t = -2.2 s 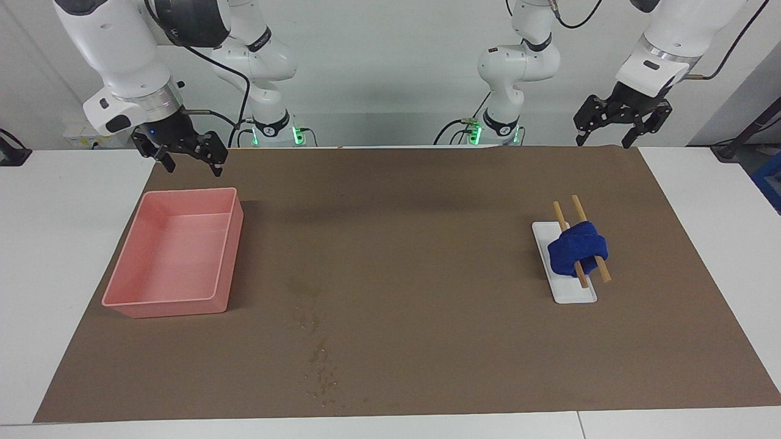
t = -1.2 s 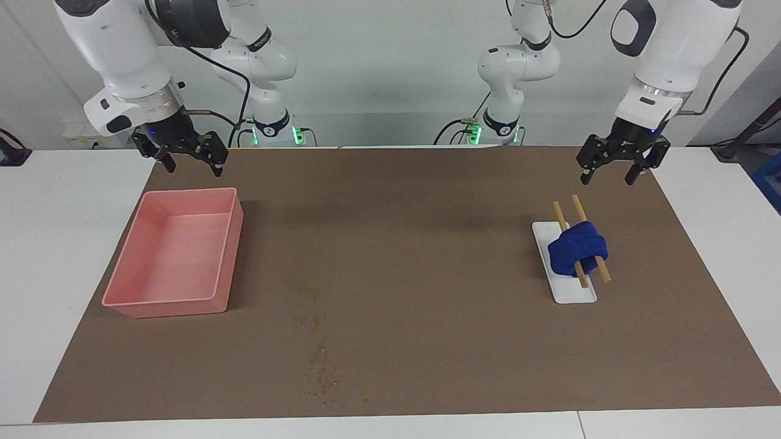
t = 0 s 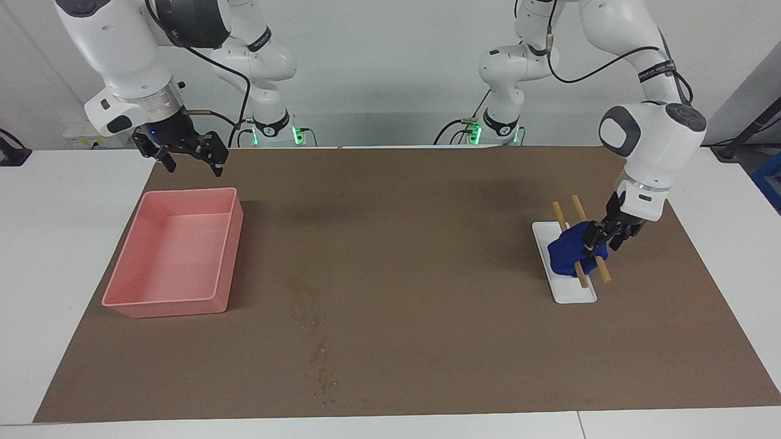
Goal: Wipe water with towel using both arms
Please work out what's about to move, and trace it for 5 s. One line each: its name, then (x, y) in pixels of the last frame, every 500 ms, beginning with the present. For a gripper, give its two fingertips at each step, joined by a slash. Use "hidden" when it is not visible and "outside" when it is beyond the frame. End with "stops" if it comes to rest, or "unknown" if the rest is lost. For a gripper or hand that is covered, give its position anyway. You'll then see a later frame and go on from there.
blue towel: (577, 249) (577, 249) (576, 249) (577, 249) (578, 245) (574, 225) (476, 214) (404, 215) (359, 204) (340, 193) (325, 185)
robot's left gripper: (590, 256)/(614, 249) (590, 255)/(610, 249) (595, 255)/(605, 252) (600, 252)/(605, 250) (597, 245)/(603, 243) (585, 224)/(590, 222) (498, 210)/(499, 206) (418, 204)/(415, 199) (381, 193)/(378, 188) (357, 179)/(353, 175) (343, 171)/(340, 166)
robot's right gripper: (175, 169)/(218, 173) (175, 168)/(218, 173) (175, 168)/(218, 173) (175, 168)/(218, 173) (176, 168)/(220, 172) (179, 167)/(222, 171) (194, 165)/(236, 170) (243, 164)/(275, 177) (291, 164)/(305, 187) (320, 174)/(327, 200) (326, 179)/(331, 200)

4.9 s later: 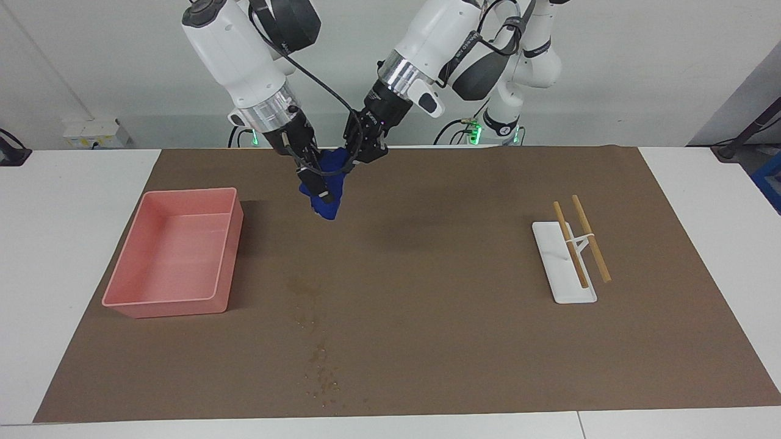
blue towel: (325, 184) (326, 187) (322, 193) (313, 235) (313, 311) (314, 353) (320, 348) (304, 315) (292, 285) (291, 260) (277, 229)
robot's left gripper: (344, 171)/(341, 167) (341, 170)/(338, 165) (350, 176)/(342, 163) (423, 212)/(408, 189) (486, 231)/(489, 213) (522, 230)/(554, 220) (558, 190)/(600, 190) (574, 144)/(617, 143) (576, 145)/(617, 144) (573, 144)/(613, 144) (579, 143)/(622, 145)
robot's right gripper: (324, 176)/(330, 201) (329, 189)/(331, 195) (325, 196)/(328, 200) (314, 252)/(318, 255) (310, 318)/(315, 320) (314, 346)/(320, 347) (319, 337)/(325, 338) (303, 307)/(308, 308) (291, 279)/(296, 281) (290, 258)/(295, 259) (291, 226)/(296, 228)

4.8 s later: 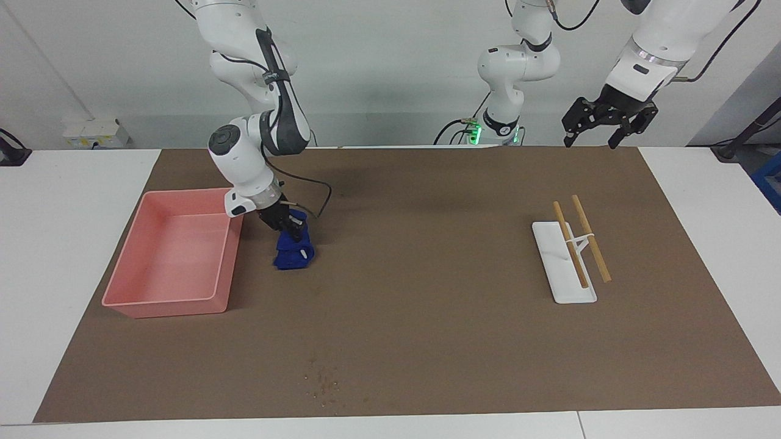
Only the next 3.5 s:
blue towel: (293, 243) (252, 207) (181, 211) (185, 231) (193, 234) stops
robot's left gripper: (570, 144)/(612, 144) (584, 143)/(627, 144) stops
robot's right gripper: (293, 239)/(299, 241) (248, 206)/(254, 208) (182, 208)/(189, 210) (184, 231)/(190, 233) (184, 234)/(192, 237) (165, 218)/(196, 227) (159, 186)/(200, 192) (171, 169)/(216, 172)

